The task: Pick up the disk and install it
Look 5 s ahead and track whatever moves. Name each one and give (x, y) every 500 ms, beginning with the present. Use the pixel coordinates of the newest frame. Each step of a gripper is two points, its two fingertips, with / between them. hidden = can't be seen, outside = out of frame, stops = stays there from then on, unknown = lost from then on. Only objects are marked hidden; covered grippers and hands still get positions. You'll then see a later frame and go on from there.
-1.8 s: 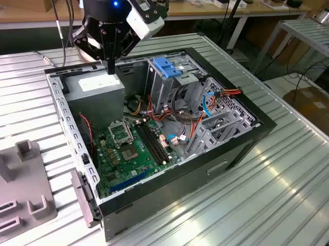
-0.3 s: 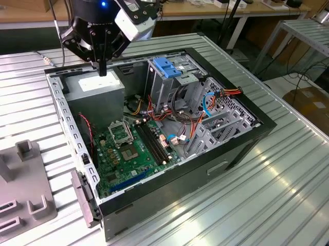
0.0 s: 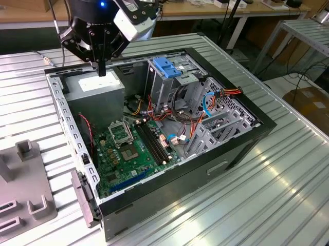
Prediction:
gripper: (102, 75)/(102, 75) (100, 76)/(100, 76) (98, 77)/(98, 77) (95, 77)/(95, 77) (92, 78)/(92, 78) (90, 78)/(90, 78) (87, 79)/(87, 79) (83, 80)/(83, 80) (79, 81)/(78, 81) (75, 82)/(75, 82) (71, 83)/(71, 83)

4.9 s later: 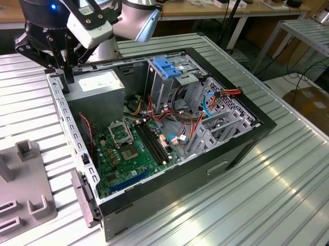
gripper: (72, 83)/(72, 83) (69, 83)/(68, 83) (65, 84)/(65, 84) (61, 85)/(61, 85) (56, 86)/(56, 86) (52, 87)/(52, 87) (48, 89)/(48, 89) (43, 90)/(43, 90) (39, 91)/(38, 91) (35, 92)/(35, 92) (31, 92)/(30, 92)

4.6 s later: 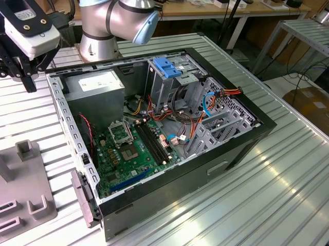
gripper: (34, 92)/(34, 92) (30, 92)/(30, 92) (25, 93)/(25, 93) (20, 94)/(20, 94) (13, 95)/(12, 95) (4, 97)/(4, 97) outside outside outside outside outside

